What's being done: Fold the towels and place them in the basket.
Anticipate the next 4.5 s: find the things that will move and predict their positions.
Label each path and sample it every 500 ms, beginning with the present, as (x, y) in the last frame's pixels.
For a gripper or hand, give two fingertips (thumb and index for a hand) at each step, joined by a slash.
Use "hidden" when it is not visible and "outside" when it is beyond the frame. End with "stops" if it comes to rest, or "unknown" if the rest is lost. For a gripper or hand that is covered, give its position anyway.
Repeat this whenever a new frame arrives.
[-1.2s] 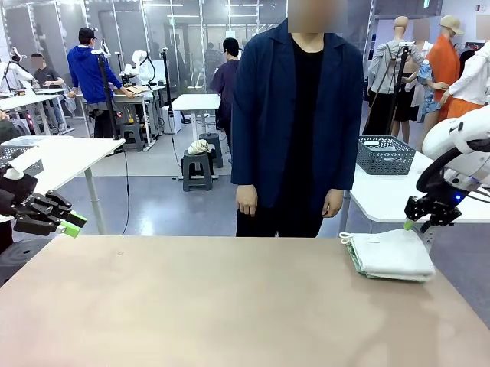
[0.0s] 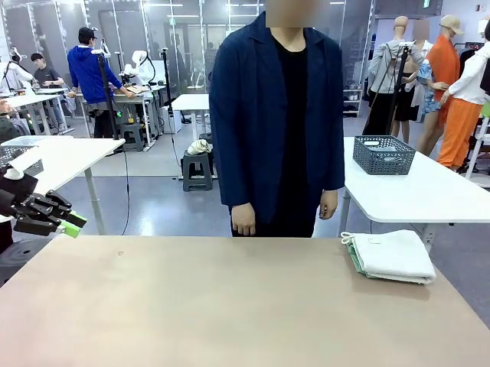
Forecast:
stack of folded white and green towels: (390, 255) (390, 255) (390, 255) (390, 255) (379, 249) (375, 195) (382, 141) (385, 149) (385, 154) (385, 155)
hand on the left: (253, 229)/(252, 235) (250, 231)/(248, 238) (249, 231)/(247, 239) (249, 223)/(246, 230) (240, 223)/(237, 230) (245, 236)/(240, 244) (281, 234)/(274, 242) (310, 214)/(298, 219) (322, 208)/(309, 214) (329, 206)/(319, 214)
hand on the right: (321, 216)/(325, 219) (324, 219)/(328, 223) (347, 216)/(352, 221) (394, 241)/(413, 244) (385, 239)/(404, 238) (374, 184)/(383, 177) (378, 128)/(373, 132) (379, 140)/(375, 144) (358, 148)/(355, 151) (334, 150)/(331, 154)
robot's right gripper: outside/(481, 119) outside/(481, 119) outside/(481, 119) outside/(481, 119) outside/(481, 119) outside/(481, 119) outside/(480, 116) outside/(475, 94) outside/(467, 98) outside/(467, 97)

